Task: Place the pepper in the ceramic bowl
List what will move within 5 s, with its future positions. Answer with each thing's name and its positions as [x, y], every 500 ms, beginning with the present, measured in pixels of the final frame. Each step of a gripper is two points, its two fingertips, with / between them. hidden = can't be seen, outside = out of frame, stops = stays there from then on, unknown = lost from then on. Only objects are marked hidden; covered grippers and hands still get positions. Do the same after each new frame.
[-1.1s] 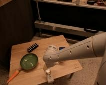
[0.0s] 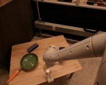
robot's right gripper: [44, 69]/[56, 63] [44, 69]/[56, 63] [38, 70]/[48, 62] [23, 72]/[32, 60] [17, 75]/[22, 62] [16, 79]/[17, 65] [16, 78]/[15, 65] [15, 78]/[12, 65] [15, 79]/[12, 67] [14, 80]/[11, 69] [14, 80]/[11, 71]

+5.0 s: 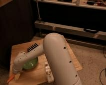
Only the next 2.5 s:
orange carrot: [14, 76] [13, 77] [16, 71] [20, 66] [25, 64] [27, 65]
robot's right gripper: [14, 80]/[11, 71] [13, 76]/[13, 74] [12, 71]/[12, 71] [19, 63]/[19, 63] [28, 63]/[27, 60] [28, 68]/[28, 58]

